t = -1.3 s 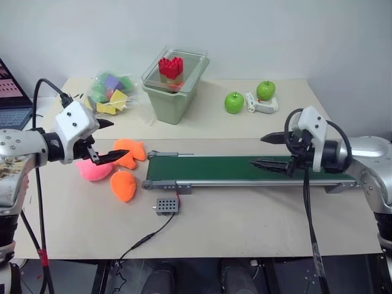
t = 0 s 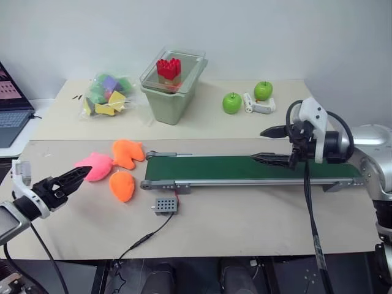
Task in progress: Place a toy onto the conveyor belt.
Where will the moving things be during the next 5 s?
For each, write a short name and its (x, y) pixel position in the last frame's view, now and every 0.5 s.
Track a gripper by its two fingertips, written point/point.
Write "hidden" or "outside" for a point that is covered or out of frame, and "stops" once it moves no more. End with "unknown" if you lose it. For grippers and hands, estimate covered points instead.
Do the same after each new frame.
pink plush toy: (96, 167) (96, 167) (96, 167) (99, 165) (102, 161) (77, 124) (141, 127) (165, 149) (171, 165) (176, 162) (202, 162)
left gripper: (92, 167)/(86, 176) (75, 174)/(71, 190) (77, 175)/(76, 192) (91, 163)/(91, 180) (100, 160)/(100, 170) (76, 128)/(77, 134) (135, 128)/(137, 133) (159, 148)/(159, 153) (165, 164)/(164, 169) (167, 152)/(167, 171) (152, 141)/(158, 170)
right gripper: (260, 134)/(250, 156) (254, 128)/(246, 151) (253, 124)/(246, 149) (257, 121)/(250, 147) (261, 119)/(254, 145) (263, 119)/(254, 144) (259, 123)/(249, 146) (261, 124)/(249, 147) (264, 124)/(251, 147) (265, 123)/(252, 146) (271, 127)/(259, 151)

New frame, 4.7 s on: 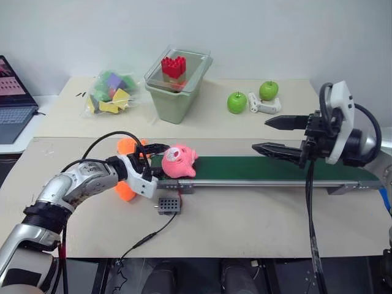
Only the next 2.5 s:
pink plush toy: (179, 162) (217, 162) (248, 161) (283, 161) (316, 161) (336, 160)
left gripper: (170, 146)/(171, 174) (140, 138)/(149, 167) (127, 133)/(141, 157) (135, 128)/(150, 152) (138, 122)/(154, 145) (138, 121)/(154, 143)
right gripper: (265, 123)/(252, 146) (276, 129)/(264, 154) (287, 144)/(277, 168) (296, 145)/(283, 168) (299, 139)/(285, 163) (299, 139)/(284, 162)

